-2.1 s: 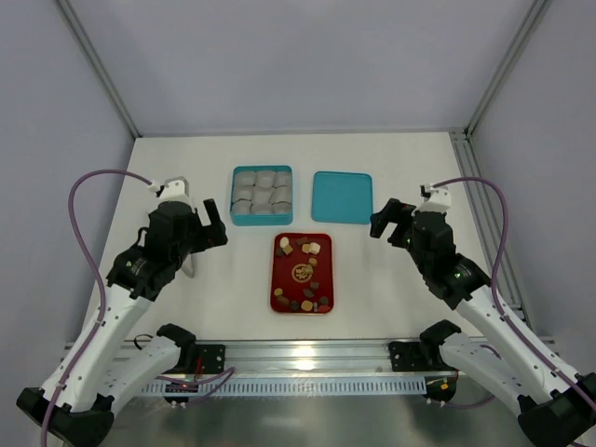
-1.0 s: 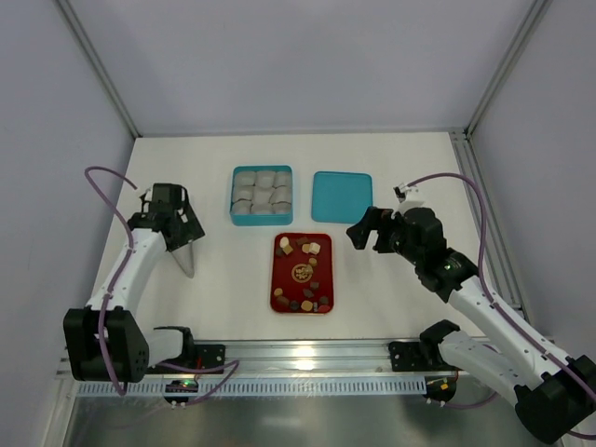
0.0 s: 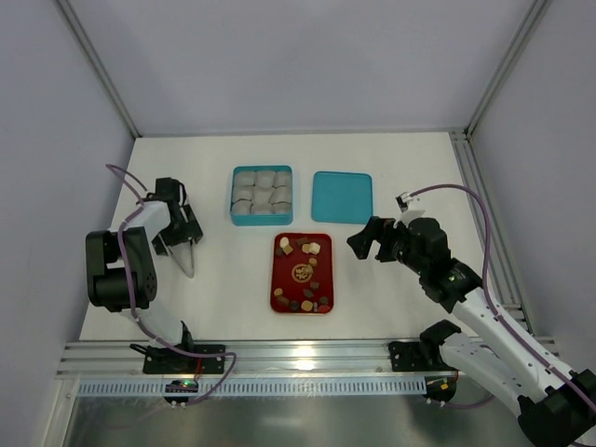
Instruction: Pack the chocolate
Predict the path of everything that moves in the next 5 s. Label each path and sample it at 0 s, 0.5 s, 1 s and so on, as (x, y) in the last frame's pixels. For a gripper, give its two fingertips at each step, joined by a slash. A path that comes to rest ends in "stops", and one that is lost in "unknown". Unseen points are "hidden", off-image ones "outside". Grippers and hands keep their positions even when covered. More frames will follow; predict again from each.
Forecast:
metal tongs: (178, 236) (180, 237) (173, 220) (172, 210) (187, 211) (223, 223) (266, 248) (287, 260) (296, 260) stops
robot's left gripper: (170, 253)/(195, 242) (177, 250)/(191, 244) (170, 231)/(183, 225) (171, 231)/(185, 224) (182, 223)/(196, 218) (219, 226)/(234, 224) (258, 255)/(272, 258) (280, 263)/(292, 267) (287, 265)/(298, 268) (290, 264)/(301, 268) (293, 264)/(303, 267)
robot's right gripper: (349, 239)/(376, 238) (349, 243)/(376, 242) (350, 242)/(376, 242) (349, 242)/(375, 243) (348, 239)/(374, 240) (347, 240)/(374, 243) (349, 242)/(376, 245) (351, 247)/(379, 250) (354, 248)/(381, 251) stops

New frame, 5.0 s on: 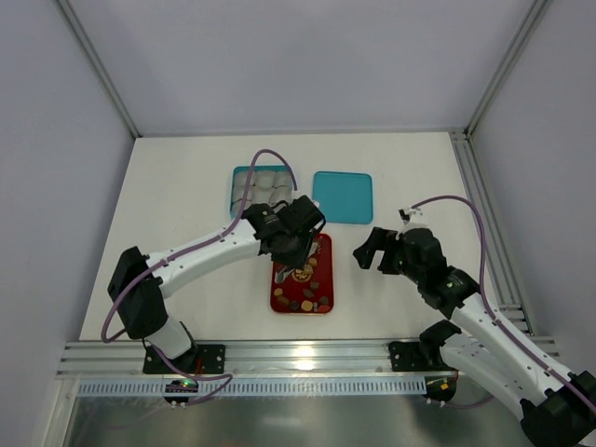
metal tongs: (298, 260) (303, 259) (304, 259) (305, 257) (305, 251) (267, 209) (241, 186) stops
robot's left gripper: (293, 264)/(302, 267) (298, 264)/(307, 267) (301, 264)/(308, 267) (302, 263)/(308, 265) (301, 257)/(307, 259) (274, 223)/(281, 224) (237, 188)/(244, 188) stops

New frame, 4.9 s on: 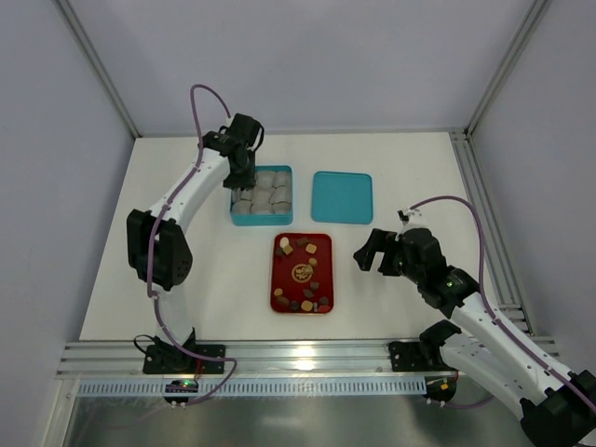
metal tongs: (243, 183) (245, 183) (266, 215) (269, 244) (273, 252) (274, 254) (276, 256) (277, 257) (281, 248) (261, 196) (261, 187)
robot's left gripper: (238, 188)/(247, 188) (243, 190)/(252, 190) (263, 227)/(274, 230) (262, 256)/(272, 260) (265, 258)/(275, 263) (266, 260)/(276, 265) (269, 263)/(278, 268) (271, 265)/(278, 269) (278, 255)/(284, 258) (260, 206)/(267, 208) (255, 193)/(261, 195)

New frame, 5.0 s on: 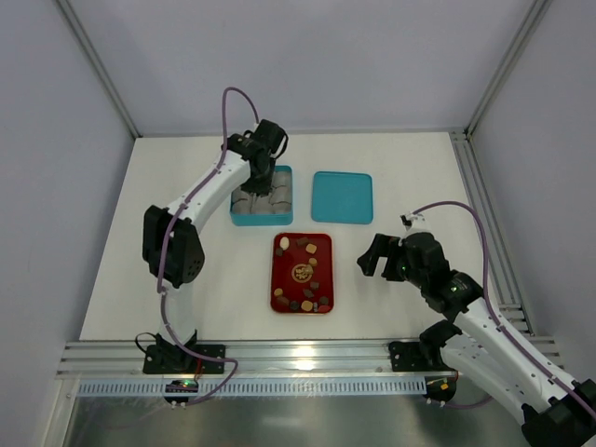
metal tongs: (261, 187) (262, 187) (262, 186) (261, 181) (271, 220) (273, 252) (270, 264) stops
robot's left gripper: (255, 193)/(261, 194) (257, 191)/(264, 193) (254, 192)/(266, 194) (254, 182)/(266, 185) (263, 220)/(276, 224) (266, 260)/(279, 265) (259, 268)/(272, 272) (262, 267)/(274, 271) stops

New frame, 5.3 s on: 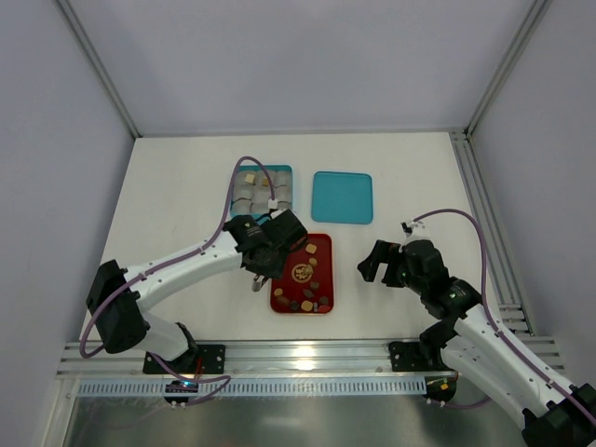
metal tongs: (271, 265) (270, 266) (269, 267) (268, 257) (271, 230) (274, 199) (276, 185) (277, 185) (278, 186) (273, 193) (269, 200)
robot's left gripper: (264, 271)/(275, 274) (265, 272)/(274, 275) (266, 272)/(272, 275) (266, 262)/(272, 264) (263, 218)/(269, 220) (267, 187)/(273, 188) (274, 192)/(279, 194) (273, 191)/(281, 192) (273, 187)/(282, 189) (270, 187)/(280, 189) (261, 207)/(272, 209)

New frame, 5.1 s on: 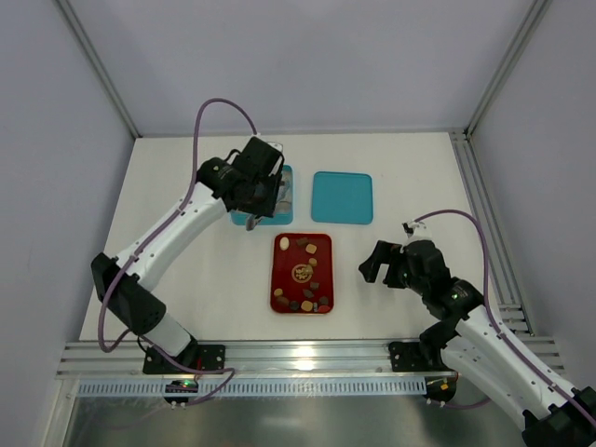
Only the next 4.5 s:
metal tongs: (268, 201) (277, 240) (286, 279) (295, 287) (298, 291) (298, 293) (297, 294) (297, 295) (296, 294) (297, 288)
robot's left gripper: (262, 210)/(272, 212) (265, 254)/(276, 259) (276, 283)/(288, 290) (285, 289)/(297, 296) (288, 293)/(300, 301) (290, 295)/(301, 302) (288, 296)/(299, 303) (290, 297)/(298, 303) (289, 293)/(295, 298) (289, 287)/(295, 292)

